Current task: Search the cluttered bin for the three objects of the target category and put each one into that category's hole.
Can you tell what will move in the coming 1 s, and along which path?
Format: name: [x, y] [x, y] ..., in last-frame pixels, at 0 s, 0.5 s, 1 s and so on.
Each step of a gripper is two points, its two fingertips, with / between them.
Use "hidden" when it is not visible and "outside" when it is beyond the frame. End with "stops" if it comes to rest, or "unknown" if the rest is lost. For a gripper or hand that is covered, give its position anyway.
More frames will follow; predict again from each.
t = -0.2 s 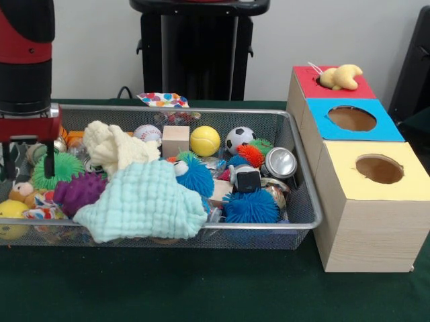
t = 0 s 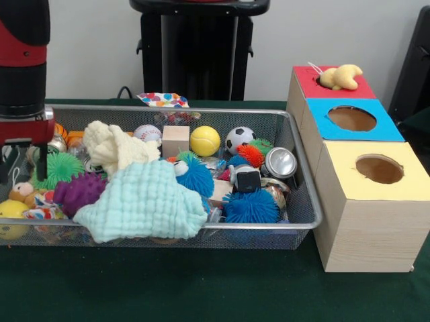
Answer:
gripper: [34, 182]/[5, 185] [38, 190]/[10, 194] [45, 188]/[18, 192]

